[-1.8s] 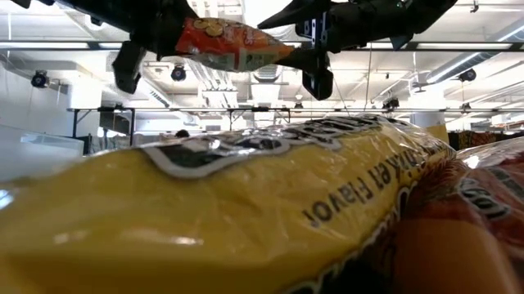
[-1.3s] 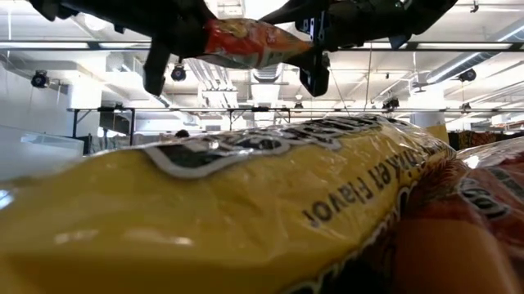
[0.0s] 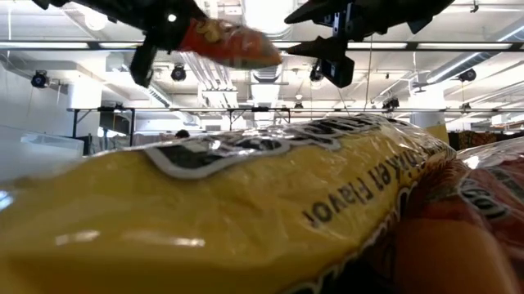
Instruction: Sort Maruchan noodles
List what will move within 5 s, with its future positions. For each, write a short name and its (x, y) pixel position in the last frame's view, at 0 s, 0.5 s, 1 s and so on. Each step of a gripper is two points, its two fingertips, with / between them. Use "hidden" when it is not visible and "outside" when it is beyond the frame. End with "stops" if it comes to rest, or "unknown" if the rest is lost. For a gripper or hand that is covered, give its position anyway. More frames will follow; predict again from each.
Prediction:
orange noodle packet: (229, 43) (129, 55) (105, 42) (151, 31) (209, 21) (235, 13) (243, 8) (260, 6) (275, 6) (279, 12) (284, 31)
robot's left gripper: (227, 42)/(226, 43) (155, 47)/(154, 48) (95, 58)/(94, 58) (206, 45)/(206, 45) (238, 18)/(238, 19) (231, 12)/(230, 13) (244, 6)/(243, 6) (262, 4)/(262, 4) outside outside/(263, 5) (252, 5)/(255, 19)
robot's right gripper: (286, 31)/(287, 55) (298, 54)/(301, 77) (297, 55)/(300, 78) (281, 23)/(283, 48) (268, 18)/(270, 51) outside/(272, 34) outside/(270, 32) outside/(268, 32) (270, 6)/(269, 24) (271, 21)/(271, 36) (272, 36)/(273, 50)

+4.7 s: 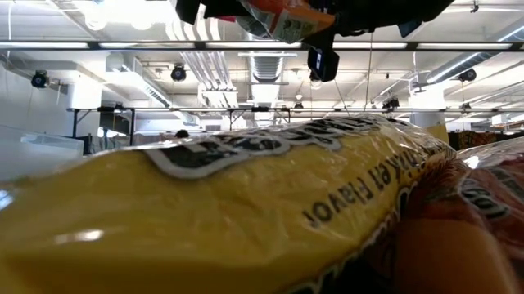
orange noodle packet: (280, 14) (287, 42) (311, 69) (363, 94) (404, 118) (403, 132) hidden hidden hidden hidden hidden
robot's left gripper: outside/(264, 5) (231, 13)/(237, 31) (208, 39)/(214, 60) (204, 46)/(210, 66) (203, 47)/(211, 65) (203, 49)/(209, 67) (203, 49)/(209, 68) (203, 51)/(209, 70) (211, 87)/(216, 96) (120, 137)/(111, 141) (92, 166)/(85, 170)
robot's right gripper: (271, 25)/(272, 39) (275, 45)/(277, 57) (320, 76)/(325, 80) (382, 99)/(383, 96) (392, 126)/(391, 123) (397, 148)/(394, 145) (393, 156)/(390, 152) (394, 139)/(391, 131) (361, 120)/(367, 121) (342, 115)/(346, 119) (356, 133)/(360, 138)

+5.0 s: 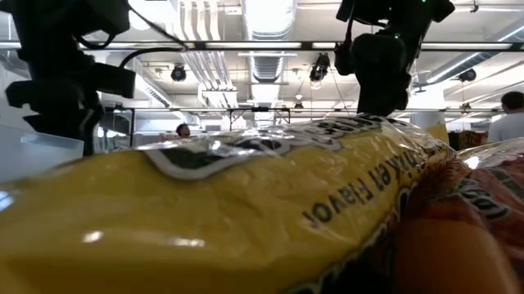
robot's left gripper: (92, 166)/(85, 170) (166, 146)/(167, 146) (196, 73)/(179, 26) (192, 45)/outside (210, 56)/outside (231, 86)/(227, 41) (236, 113)/(241, 71) (238, 111)/(243, 70) (238, 122)/(246, 88) (218, 162)/(231, 144) (219, 166)/(234, 148)
robot's right gripper: (356, 133)/(360, 138) (333, 124)/(339, 131) (355, 131)/(362, 141) (369, 168)/(375, 174) (328, 181)/(334, 186) (343, 131)/(339, 135) (340, 176)/(332, 173) (325, 214)/(331, 213) (307, 151)/(310, 155) (311, 207)/(313, 203) (312, 220)/(314, 215)

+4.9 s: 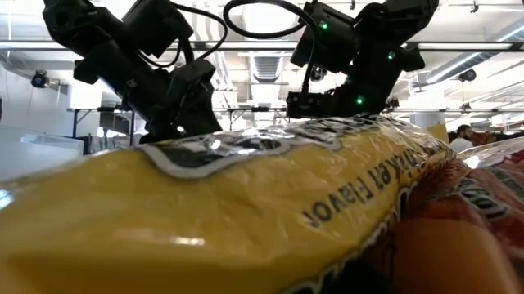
pale yellow noodle packet: hidden hidden hidden hidden (236, 125) (170, 87) (60, 61) (35, 68) (36, 83) (35, 115) (34, 137)
robot's left gripper: (216, 168)/(230, 151) (216, 176)/(235, 155) (240, 192)/(257, 168) (246, 178)/(254, 165) (244, 138)/(248, 125) (163, 99)/(163, 87) (36, 75)/(19, 60) (6, 79)/outside (5, 102)/outside (13, 120)/outside (13, 122)/outside
robot's right gripper: (314, 221)/(315, 216) (309, 217)/(311, 212) (300, 213)/(302, 207) (313, 191)/(313, 190) (334, 166)/(333, 167) (344, 173)/(344, 174) (343, 172)/(344, 173) (340, 170)/(343, 173) (339, 170)/(342, 172) (338, 169)/(341, 172) (335, 168)/(338, 170)

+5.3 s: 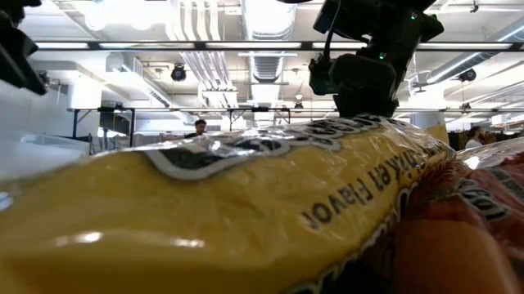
robot's left gripper: (45, 91)/(26, 83) (104, 92)/(95, 81) (136, 124)/(129, 109) (129, 162)/(124, 156) (168, 171)/(163, 169) (192, 148)/(186, 136) (123, 155)/(129, 141) (141, 175)/(149, 162) (183, 179)/(194, 160) (241, 165)/(249, 150) (154, 158)/(159, 147)
robot's right gripper: (334, 167)/(337, 170) (334, 167)/(337, 170) (334, 167)/(337, 170) (334, 167)/(337, 170) (334, 167)/(337, 170) (334, 167)/(337, 170) (331, 165)/(334, 168) (330, 165)/(333, 168) (330, 165)/(333, 168) (295, 141)/(298, 146) (272, 121)/(277, 127)

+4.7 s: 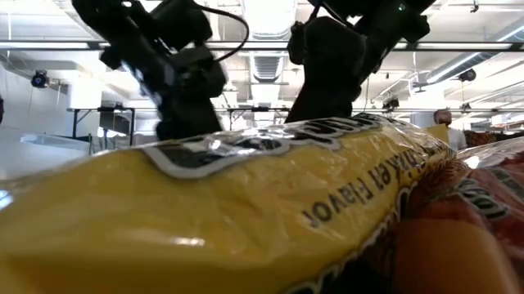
yellow noodle packet: hidden hidden hidden hidden hidden (269, 139) (269, 139) (250, 142) (232, 146) (218, 149) (221, 148)
robot's left gripper: (215, 158)/(222, 143) (152, 170)/(157, 161) (193, 196)/(195, 192) (197, 178)/(197, 171) (194, 154)/(199, 134) (222, 141)/(233, 118) (239, 145)/(251, 121) (242, 142)/(254, 116) (226, 150)/(238, 124) (221, 156)/(232, 133) (226, 150)/(230, 144)
robot's right gripper: (285, 132)/(288, 138) (260, 126)/(267, 131) (248, 153)/(256, 158) (254, 156)/(262, 162) (271, 208)/(280, 208) (289, 220)/(296, 217) (285, 216)/(292, 213) (273, 204)/(281, 203) (255, 181)/(263, 181) (251, 171)/(260, 171) (274, 153)/(281, 154)

